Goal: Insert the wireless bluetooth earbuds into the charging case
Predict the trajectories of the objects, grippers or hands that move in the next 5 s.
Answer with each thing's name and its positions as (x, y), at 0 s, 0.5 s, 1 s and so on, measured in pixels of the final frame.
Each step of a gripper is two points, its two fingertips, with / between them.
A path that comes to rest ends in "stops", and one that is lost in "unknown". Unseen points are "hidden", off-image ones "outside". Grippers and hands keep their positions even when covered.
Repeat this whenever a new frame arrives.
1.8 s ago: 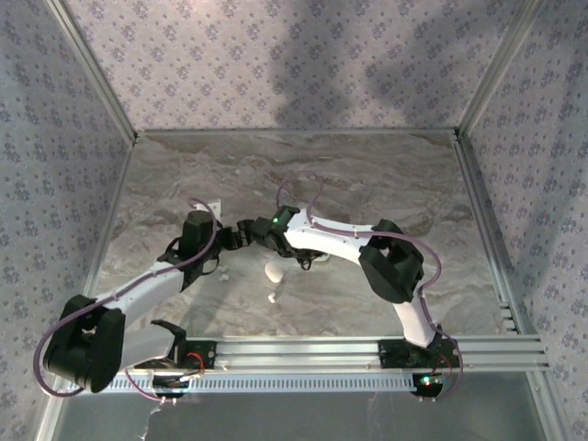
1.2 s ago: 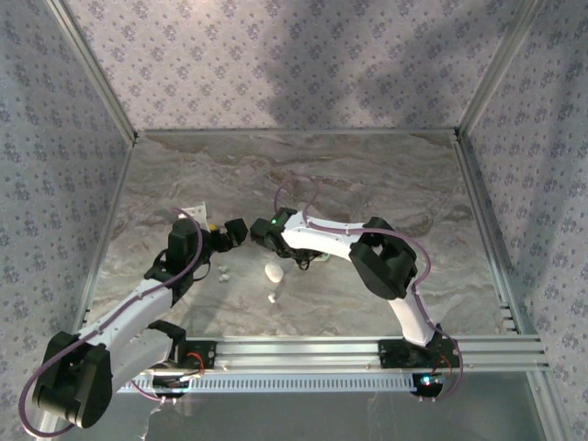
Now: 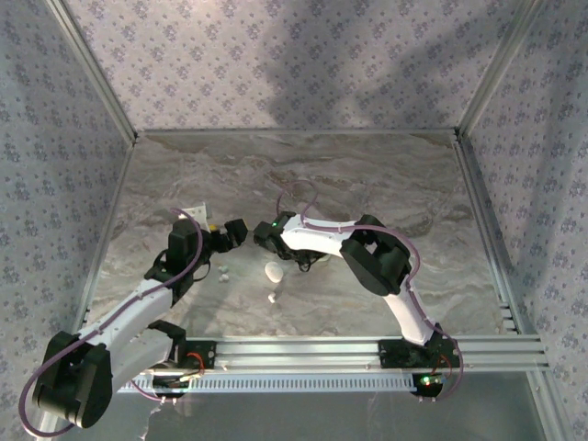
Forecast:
robot's left gripper: (216, 227)/(242, 221) (216, 227)/(242, 222) (216, 227)/(242, 222) (233, 232)/(260, 233) (269, 236)/(295, 248) (270, 235)/(296, 248) (233, 228)/(261, 224) (206, 261)/(234, 247) (207, 275)/(235, 261) (213, 269)/(241, 257) (218, 271)/(246, 259)
robot's right gripper: (323, 251)/(328, 248) (323, 252)/(329, 247) (318, 251)/(326, 245) (325, 246)/(341, 241) (357, 246)/(382, 252) (347, 247)/(374, 255) (317, 245)/(343, 246) (306, 257)/(327, 253) (308, 256)/(329, 252) (311, 258)/(332, 254) (315, 257)/(336, 253)

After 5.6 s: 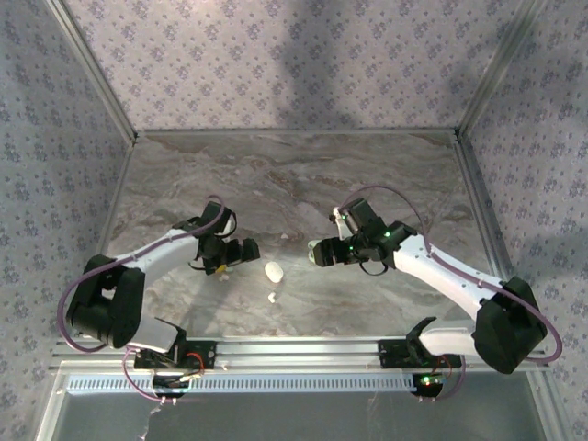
robot's left gripper: (226, 267)/(254, 257) (230, 268)/(258, 260) (234, 271)/(263, 263) (239, 274)/(268, 267) (237, 263)/(266, 256) (219, 235)/(248, 232) (193, 238)/(221, 232) (193, 240)/(221, 234) stops
robot's right gripper: (317, 257)/(339, 253) (320, 257)/(341, 254) (321, 257)/(342, 254) (321, 258)/(343, 255) (322, 253)/(341, 252) (297, 244)/(306, 245) (253, 253)/(263, 253) (239, 268)/(250, 268) (235, 266)/(245, 266) stops

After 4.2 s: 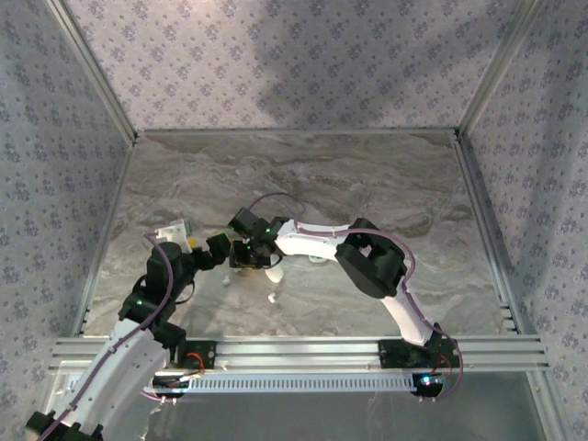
robot's left gripper: (196, 241)/(224, 235) (197, 241)/(224, 234) (198, 240)/(225, 235) (204, 238)/(230, 234) (241, 246)/(264, 250) (274, 253)/(298, 268) (257, 240)/(283, 249) (245, 240)/(272, 243) stops
robot's right gripper: (235, 265)/(244, 265) (236, 266)/(243, 266) (238, 265)/(242, 265) (261, 248)/(264, 248) (308, 242)/(312, 242) (334, 243)/(339, 244) (322, 253)/(327, 254) (315, 251)/(320, 251) (311, 247)/(316, 247) (313, 250)/(318, 250) (313, 252)/(319, 251)

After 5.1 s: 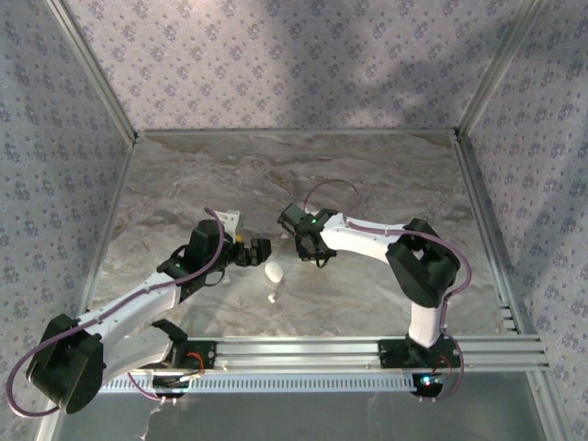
robot's left gripper: (242, 239)/(269, 242) (242, 238)/(269, 242) (253, 242)/(278, 252) (252, 240)/(279, 252) (272, 226)/(298, 236) (276, 232)/(301, 243) (277, 231)/(302, 241) (284, 239)/(307, 243) (280, 240)/(301, 238) stops
robot's right gripper: (312, 252)/(319, 251) (311, 252)/(319, 251) (321, 246)/(335, 245) (359, 251)/(386, 257) (364, 252)/(394, 260) (369, 252)/(399, 262) (369, 249)/(397, 262) (355, 235)/(378, 246) (338, 237)/(348, 239) (322, 228)/(328, 228) (317, 236)/(322, 236)

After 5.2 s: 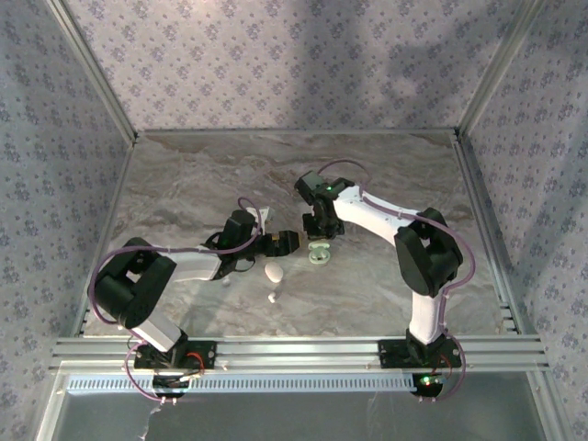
mint green charging case: (319, 254) (319, 256) (319, 257) (319, 257) (319, 257) (319, 257) (325, 248) (340, 229) (351, 213) (354, 209) hidden
robot's left gripper: (278, 241)/(299, 239) (278, 241)/(299, 239) (275, 239)/(297, 238) (265, 224)/(288, 235) (255, 227)/(282, 237) (256, 229)/(283, 239) (256, 230)/(283, 240) (256, 230)/(283, 240) (257, 231)/(284, 241) (257, 231)/(284, 241) (239, 217)/(268, 228)
robot's right gripper: (316, 237)/(321, 237) (318, 248)/(322, 248) (318, 248)/(334, 246) (316, 254)/(350, 252) (309, 257)/(341, 254) (308, 259)/(332, 256) (311, 258)/(329, 256) (342, 212)/(360, 213) (345, 211)/(363, 211) (342, 213)/(369, 213) (330, 233)/(363, 231)

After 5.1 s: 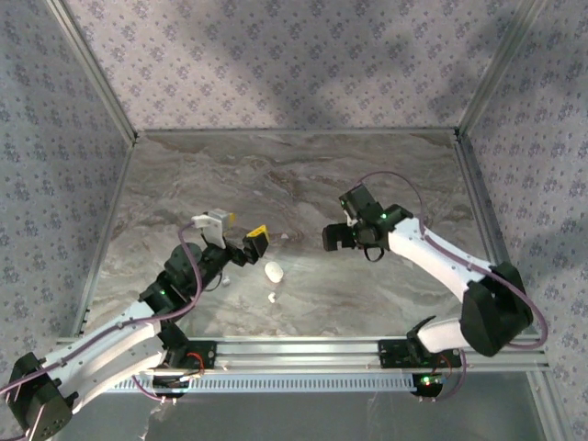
white oval charging case: (274, 272) (274, 272) (274, 272) hidden hidden hidden (306, 251) (316, 239) (315, 236) stops
robot's left gripper: (236, 216)/(265, 227) (212, 221)/(237, 214) (208, 231)/(228, 216) (209, 229)/(228, 215) (209, 229)/(228, 215) (216, 230)/(234, 217) (260, 229)/(277, 223) (292, 233)/(302, 231) (296, 236)/(305, 233) stops
robot's right gripper: (330, 241)/(362, 238) (292, 266)/(320, 255) (263, 269)/(283, 256) (267, 275)/(281, 265) (269, 276)/(279, 269) (279, 269)/(289, 263) (309, 252)/(320, 250) (317, 237)/(325, 239) (314, 234)/(322, 237) stops

